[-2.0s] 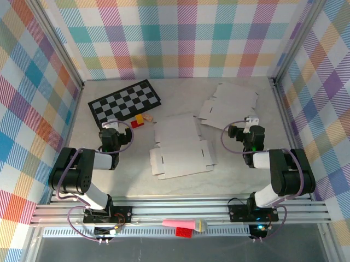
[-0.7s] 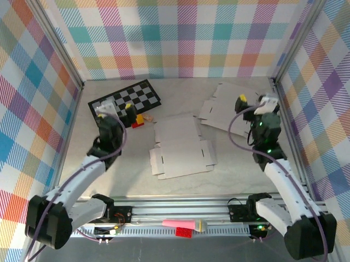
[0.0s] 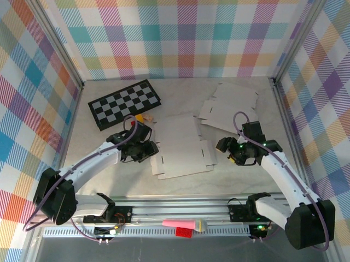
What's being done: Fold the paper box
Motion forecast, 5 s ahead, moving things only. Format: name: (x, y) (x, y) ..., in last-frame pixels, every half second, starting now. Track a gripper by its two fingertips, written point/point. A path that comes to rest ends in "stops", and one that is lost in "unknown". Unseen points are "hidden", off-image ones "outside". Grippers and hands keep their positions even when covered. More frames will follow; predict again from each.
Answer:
robot's left gripper: (147, 156)/(155, 152) (148, 149)/(155, 145) (147, 150)/(155, 147) (152, 152)/(161, 151) (151, 146)/(160, 145) (153, 150)/(162, 148) (155, 154)/(162, 152) (155, 154)/(160, 153) (153, 156)/(159, 155) (152, 158)/(157, 157) (154, 158)/(154, 158)
robot's right gripper: (218, 148)/(227, 156) (209, 148)/(217, 156) (205, 152)/(213, 160) (204, 154)/(212, 162) (204, 154)/(213, 160) (205, 156)/(213, 160) (206, 156)/(213, 160) (206, 155)/(213, 159) (207, 155)/(214, 159) stops

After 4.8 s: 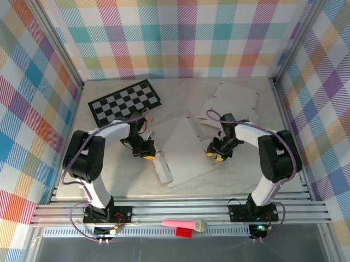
white cardboard box blank: (183, 150) (183, 150) (184, 150) (184, 150) (188, 148) (190, 147) (190, 147) (190, 148) (190, 148) (190, 148) (190, 146)
robot's left gripper: (154, 158)/(155, 158) (156, 155)/(156, 155) (154, 154)/(162, 152) (155, 154)/(163, 150) (164, 146)/(167, 142) (159, 152)/(166, 147) (161, 152)/(168, 151) (162, 158)/(168, 159) (163, 159)/(167, 159) (163, 160)/(164, 160) (166, 158)/(166, 158)
robot's right gripper: (208, 155)/(215, 159) (210, 149)/(218, 154) (211, 157)/(220, 164) (209, 154)/(217, 160) (208, 155)/(216, 161) (208, 155)/(216, 161) stops

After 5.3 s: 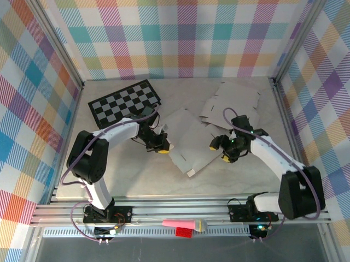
white cardboard box blank: (190, 141) (194, 137) (195, 136) (197, 135) (198, 134) (199, 132) (203, 128) (210, 123) (208, 137) (207, 140) (205, 143)
robot's left gripper: (169, 152)/(169, 152) (172, 145)/(172, 145) (172, 144)/(172, 144) (172, 144)/(172, 144) (172, 144)/(172, 144) (172, 144)/(172, 144) (165, 140)/(172, 136) (155, 118)/(164, 114) (152, 127)/(159, 123) (168, 145)/(177, 147) (173, 143)/(177, 145)
robot's right gripper: (211, 149)/(221, 157) (208, 150)/(215, 163) (207, 145)/(211, 153) (211, 143)/(213, 148) (213, 143)/(214, 146) (214, 142)/(214, 143) (216, 132)/(216, 133) (222, 108)/(222, 109) (201, 111)/(202, 112) (196, 116)/(196, 116) (195, 116)/(195, 116)

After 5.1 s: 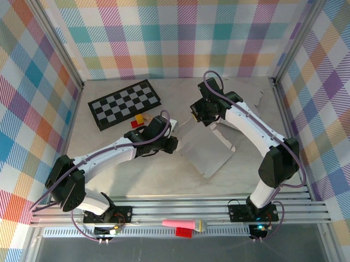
white cardboard box blank: (205, 144) (205, 143) (204, 145) (205, 148) (201, 148) (192, 145) (194, 144) (195, 144) stops
robot's left gripper: (174, 143)/(176, 144) (175, 144)/(175, 144) (174, 144)/(174, 144) (171, 142)/(176, 144) (147, 130)/(156, 127) (144, 144)/(148, 142) (145, 147)/(148, 145) (154, 151)/(157, 151) (148, 149)/(152, 148) (156, 152)/(160, 152) (164, 153)/(168, 155)
robot's right gripper: (195, 116)/(195, 116) (193, 113)/(195, 117) (192, 114)/(194, 116) (194, 118)/(195, 118) (192, 117)/(192, 117) (185, 116)/(185, 116) (186, 128)/(186, 129) (185, 124)/(185, 124) (188, 126)/(188, 127) stops

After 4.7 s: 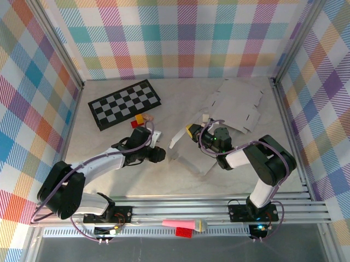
white cardboard box blank: (197, 144) (198, 144) (200, 144) (201, 144) (202, 144) (202, 142) (202, 141) (202, 141) (201, 142) (198, 144) (191, 148)
robot's left gripper: (161, 153)/(165, 154) (166, 155)/(170, 157) (169, 152)/(172, 153) (170, 150)/(173, 153) (172, 149)/(175, 152) (171, 145)/(175, 148) (171, 144)/(175, 146) (170, 143)/(174, 144) (172, 142)/(173, 142) (170, 141)/(170, 141) (166, 137)/(166, 137)
robot's right gripper: (187, 127)/(187, 127) (187, 127)/(187, 127) (186, 126)/(186, 126) (186, 125)/(186, 125) (186, 124)/(186, 124) (186, 123)/(186, 123) (185, 123)/(185, 123) (185, 123)/(185, 123) (187, 122)/(187, 122) (186, 123)/(186, 124) (199, 108)/(204, 122)

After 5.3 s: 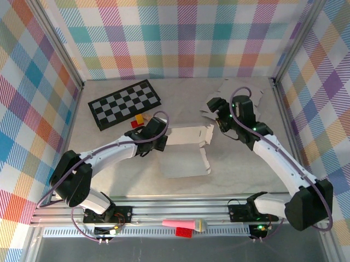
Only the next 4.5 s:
white cardboard box blank: (185, 151) (185, 152) (186, 153) (186, 150) (187, 149) (188, 149) (188, 149) (188, 149) (186, 146) (185, 144)
robot's right gripper: (208, 104)/(216, 118) (202, 114)/(211, 124) (199, 122)/(208, 131) (200, 123)/(209, 132) (205, 135)/(213, 143) (204, 137)/(212, 143) (204, 139)/(210, 143) (205, 140)/(211, 145) (203, 141)/(208, 144) (197, 136)/(202, 140)

